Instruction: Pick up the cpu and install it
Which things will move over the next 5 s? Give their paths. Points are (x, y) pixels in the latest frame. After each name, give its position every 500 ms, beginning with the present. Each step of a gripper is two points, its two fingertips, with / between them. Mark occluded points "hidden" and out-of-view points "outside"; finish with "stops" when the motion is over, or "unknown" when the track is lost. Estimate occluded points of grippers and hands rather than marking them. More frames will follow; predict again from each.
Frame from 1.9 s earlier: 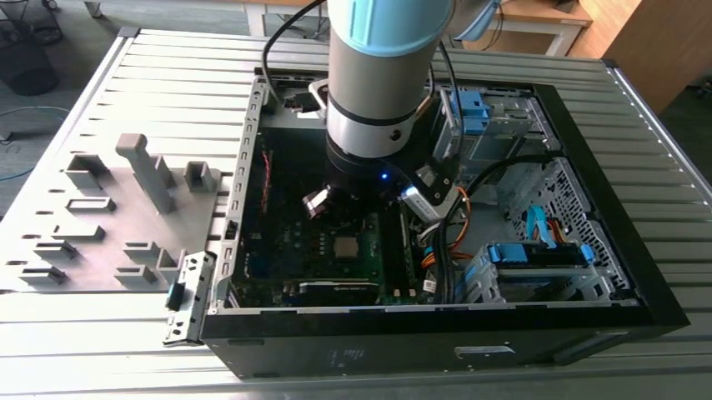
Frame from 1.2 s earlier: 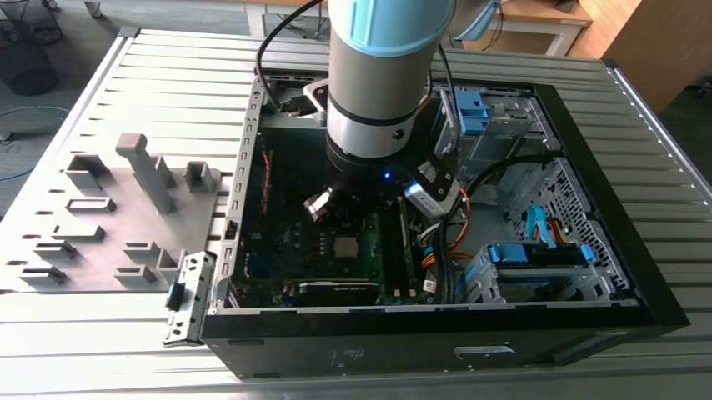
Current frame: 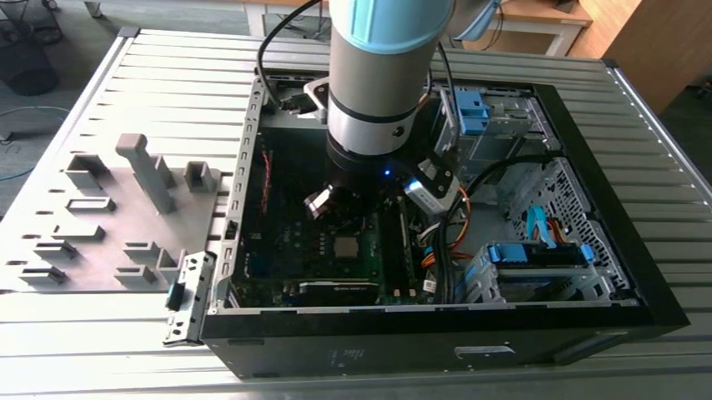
gripper: (357, 227)/(356, 228) (358, 226)/(357, 226) (361, 224)/(360, 225) (369, 223)/(368, 223) (375, 220)/(375, 220) stops

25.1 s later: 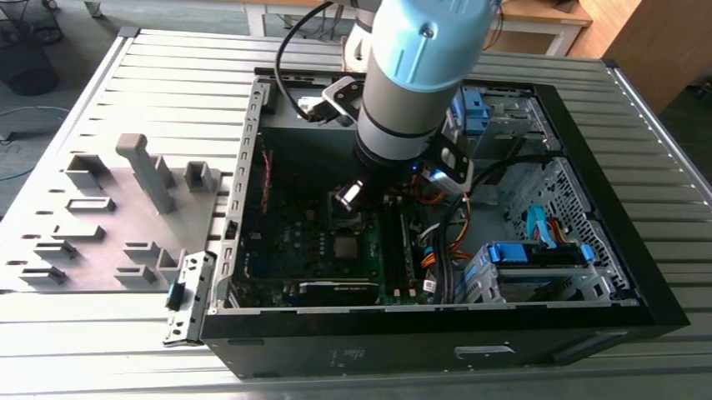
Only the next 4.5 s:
metal CPU socket retention plate: (345, 211) (345, 213) (345, 215) (345, 217) (345, 220) (345, 223) (345, 226) (345, 229) (346, 233) (346, 244)
gripper: (373, 204)/(373, 205) (374, 207)/(373, 207) (374, 210)/(374, 210) (375, 213)/(374, 214) (375, 217)/(375, 217) (375, 221)/(375, 221) (376, 225)/(375, 225) (376, 229)/(376, 229) (379, 231)/(378, 231) (382, 232)/(382, 232)

